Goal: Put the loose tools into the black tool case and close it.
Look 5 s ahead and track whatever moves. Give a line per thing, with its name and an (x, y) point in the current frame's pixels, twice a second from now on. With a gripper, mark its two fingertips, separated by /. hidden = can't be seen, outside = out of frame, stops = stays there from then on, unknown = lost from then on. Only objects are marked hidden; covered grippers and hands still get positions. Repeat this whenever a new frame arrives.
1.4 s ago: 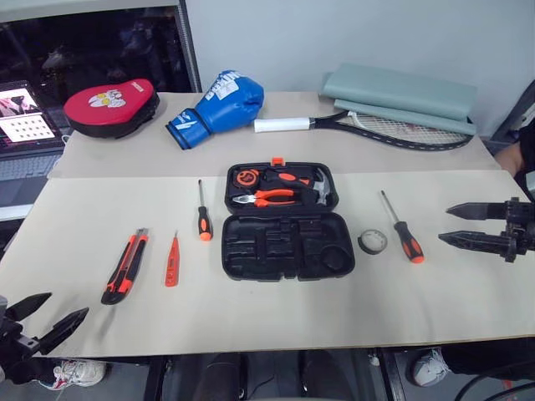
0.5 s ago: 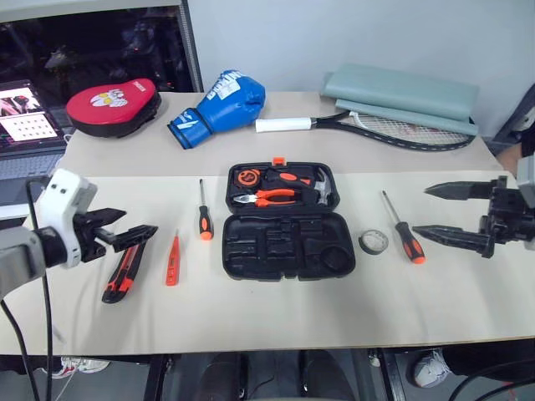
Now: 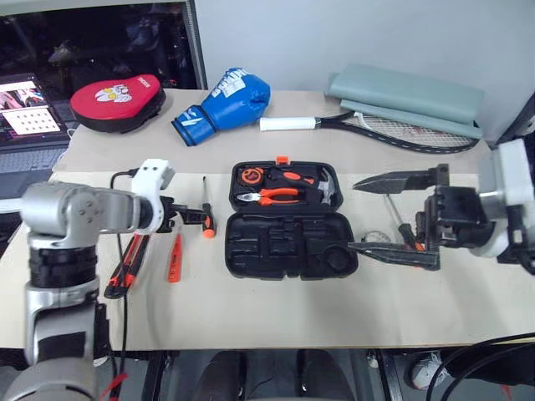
small black and orange screwdriver: (206, 216) (209, 213) (213, 210) (227, 175) (290, 181) (284, 221) (284, 221) (280, 217) stops
left gripper: (189, 208)/(209, 218) (197, 212)/(211, 219) (204, 216)/(214, 221) (215, 184)/(221, 191) (268, 184)/(266, 191) (264, 217)/(262, 225) (265, 216)/(262, 225) (270, 213)/(260, 226) (278, 214)/(273, 220) (280, 215)/(277, 219) (281, 215)/(278, 220)
right gripper: (352, 187)/(347, 245) (349, 184)/(339, 241) (347, 181)/(332, 237) (359, 189)/(342, 242) (376, 201)/(358, 250) (390, 208)/(368, 255) (398, 205)/(372, 249) stops

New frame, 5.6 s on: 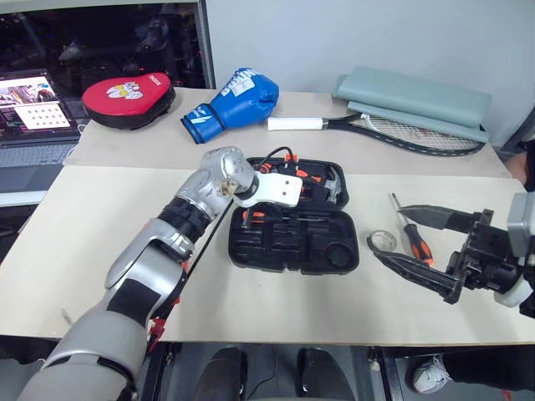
large black and orange screwdriver: (410, 234) (410, 234) (410, 234) (410, 234) (406, 230) (409, 198) (314, 221) (314, 226) (309, 226) stops
left gripper: (283, 217)/(280, 221) (274, 160)/(272, 183) (284, 171)/(272, 208) (288, 172)/(276, 213) (288, 172)/(277, 214) (276, 174)/(267, 213) (209, 215)/(206, 255) (218, 208)/(214, 252) (224, 201)/(221, 246) (229, 198)/(226, 242) (226, 200)/(224, 242)
right gripper: (397, 210)/(373, 251) (481, 250)/(444, 271) (502, 251)/(464, 268) (451, 243)/(419, 252) (423, 246)/(407, 250) (425, 215)/(419, 222) (346, 218)/(341, 236) (342, 219)/(338, 234) (334, 217)/(330, 233) (326, 200)/(321, 229) (311, 215)/(308, 223)

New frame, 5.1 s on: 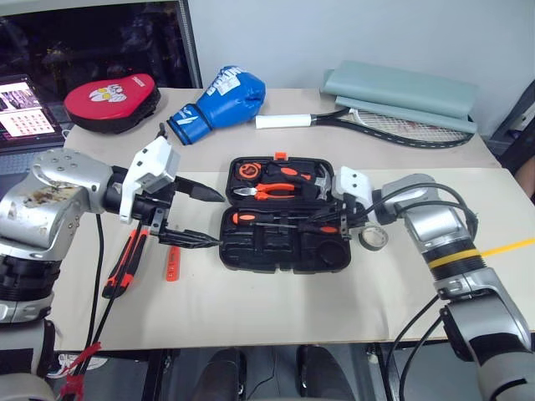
orange voltage tester pen: (176, 257) (176, 257) (176, 257) (176, 257) (176, 257) (176, 257) (176, 257) (176, 257) (176, 257) (186, 251) (193, 230)
left gripper: (226, 200)/(223, 242) (226, 200)/(223, 242) (227, 200)/(224, 243) (230, 202)/(227, 244) (209, 212)/(213, 250) (82, 260)/(110, 285) (134, 252)/(157, 265) (160, 254)/(180, 261) (177, 248)/(194, 257) (183, 248)/(191, 252) (191, 228)/(196, 234)
right gripper: (308, 218)/(306, 221) (299, 221)/(299, 224) (299, 221)/(298, 224) (298, 214)/(297, 218) (309, 184)/(309, 197) (313, 190)/(312, 237) (301, 195)/(299, 245) (294, 196)/(288, 247) (291, 196)/(281, 246) (298, 195)/(286, 246) (309, 203)/(296, 252)

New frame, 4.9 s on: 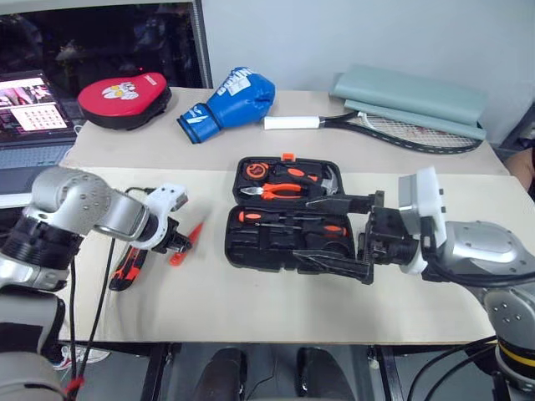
orange voltage tester pen: (187, 244) (219, 221) (252, 230) (261, 236) (261, 234) (261, 233) (262, 233) stops
left gripper: (186, 241)/(191, 246) (216, 218)/(219, 226) (248, 226)/(248, 235) (257, 231)/(254, 242) (257, 230)/(254, 240) (257, 228)/(254, 239) (260, 221)/(256, 241) (266, 227)/(263, 235) (272, 231)/(269, 235) stops
right gripper: (305, 204)/(293, 252) (318, 207)/(303, 254) (326, 213)/(309, 257) (328, 215)/(309, 258) (327, 214)/(309, 257) (327, 214)/(309, 257) (323, 217)/(306, 260) (325, 221)/(307, 263) (329, 221)/(311, 263) stops

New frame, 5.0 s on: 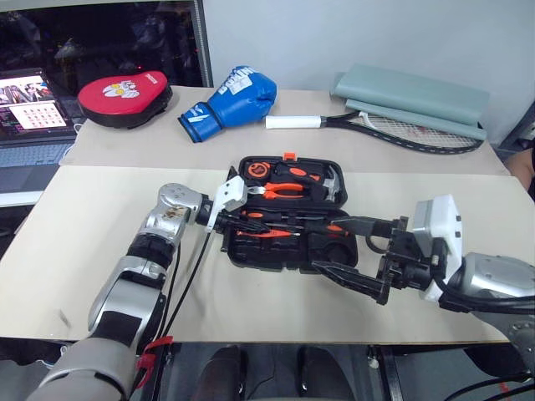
orange and black utility knife: hidden (129, 262) (129, 262) (129, 262) (129, 262) (127, 262) (135, 250) (160, 222) (236, 218) (267, 237) (273, 255)
left gripper: (272, 228)/(269, 232) (273, 229)/(271, 233) (273, 228)/(270, 232) (175, 226)/(184, 246) (83, 247)/(108, 266) (104, 251)/(128, 265) (124, 252)/(141, 260) (150, 227)/(156, 234) (222, 216)/(222, 227) (252, 230)/(249, 246) (256, 249)/(253, 264)
right gripper: (330, 221)/(312, 263) (331, 221)/(313, 261) (331, 221)/(313, 261) (323, 211)/(311, 252) (304, 209)/(300, 252) (295, 213)/(291, 257) (296, 216)/(289, 260) (304, 215)/(296, 259) (313, 219)/(304, 263) (317, 225)/(305, 268) (320, 227)/(305, 270)

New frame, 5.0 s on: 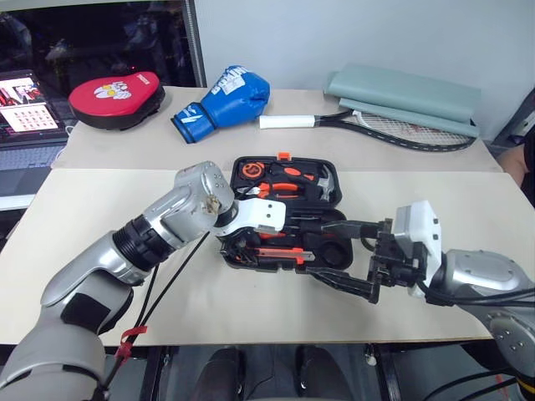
left gripper: (256, 249)/(253, 264) (271, 239)/(265, 272) (277, 245)/(273, 249) (266, 250)/(263, 255) (261, 236)/(257, 247) (258, 209)/(253, 231) (254, 183)/(248, 216) (256, 195)/(247, 235) (258, 194)/(249, 236) (259, 193)/(251, 238) (262, 198)/(254, 243)
right gripper: (320, 227)/(305, 270) (323, 226)/(307, 267) (324, 226)/(308, 267) (324, 228)/(308, 269) (358, 242)/(339, 280) (415, 266)/(390, 297) (471, 290)/(441, 314) (452, 247)/(430, 281) (385, 238)/(377, 261) (381, 241)/(371, 251) (375, 246)/(365, 255)

